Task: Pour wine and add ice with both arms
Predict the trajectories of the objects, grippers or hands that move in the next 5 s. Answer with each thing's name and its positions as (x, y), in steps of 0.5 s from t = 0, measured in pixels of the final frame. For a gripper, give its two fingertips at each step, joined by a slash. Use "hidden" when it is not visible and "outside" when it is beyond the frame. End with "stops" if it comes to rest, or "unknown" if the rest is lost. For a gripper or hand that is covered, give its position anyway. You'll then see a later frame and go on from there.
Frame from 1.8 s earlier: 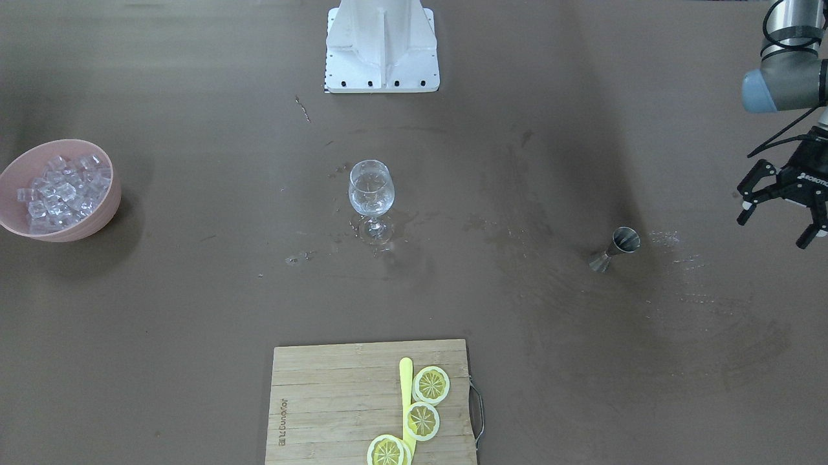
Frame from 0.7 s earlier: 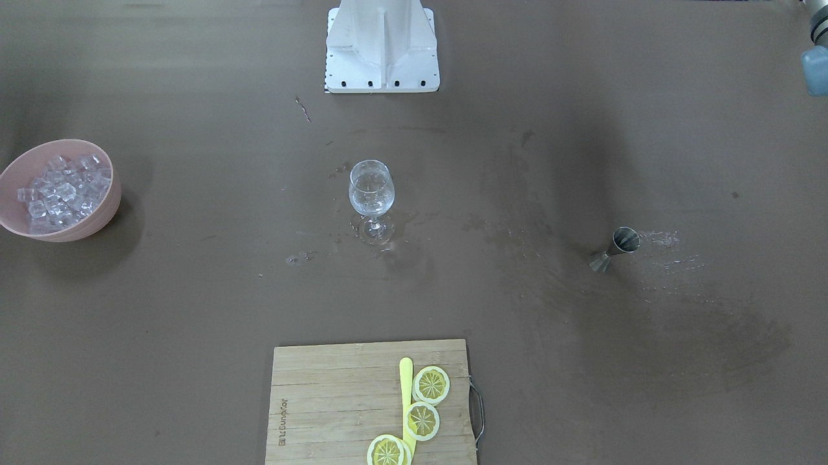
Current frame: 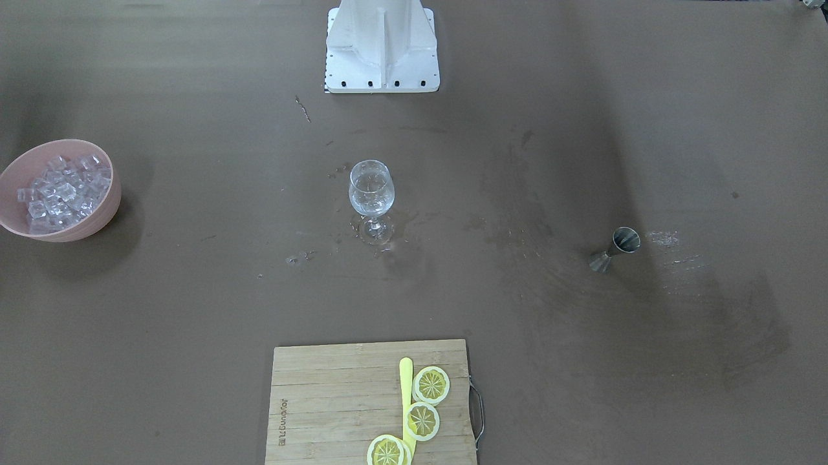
clear ice cube: (63, 191) (63, 191) (63, 191) (63, 191) (63, 191) (63, 191) (63, 191) (63, 191) (63, 191) (83, 190) (115, 193)
robot's right gripper: outside outside (8, 176)/outside (70, 186)/(22, 182) (81, 191)/(41, 187) (78, 193)/(49, 190) (80, 192)/(53, 190) (77, 191)/(52, 189) (74, 191)/(62, 189) (87, 185)/(74, 185) (120, 186)/(107, 188)

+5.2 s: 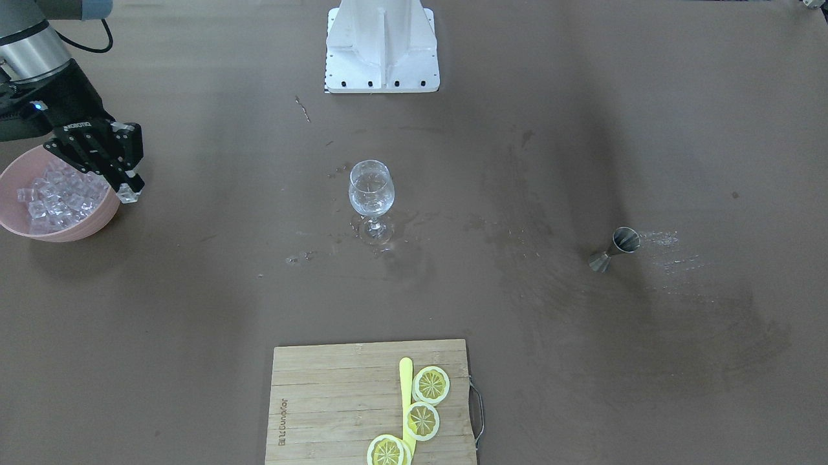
clear ice cube: (128, 194) (220, 182) (311, 170) (355, 168) (366, 167) (367, 167) (369, 178) (371, 193) stops
robot's right gripper: (146, 191)/(132, 192) (249, 177)/(235, 176) (329, 165)/(314, 164) (372, 167)/(358, 165) (377, 165)/(363, 164) (378, 164)/(364, 163) (385, 165)/(356, 161) (394, 161)/(341, 154) (367, 173)/(311, 167) (279, 209)/(218, 206) (117, 241)/(43, 246)

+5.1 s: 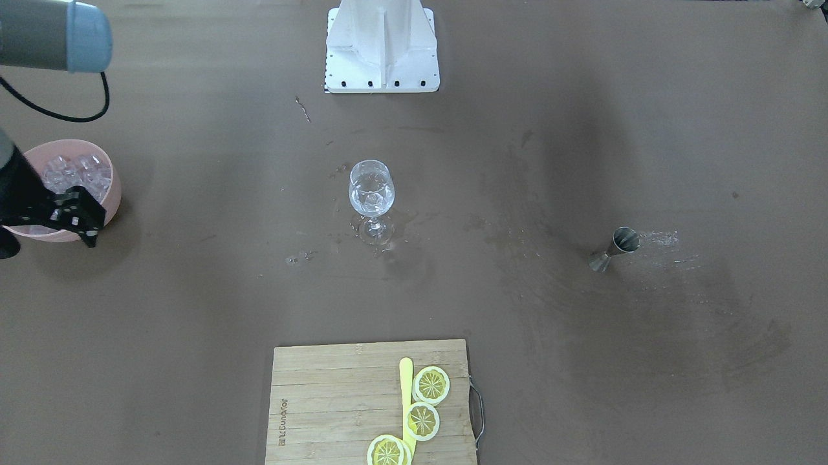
robot's right gripper: (94, 242)/(19, 248) outside outside outside outside outside outside outside stops

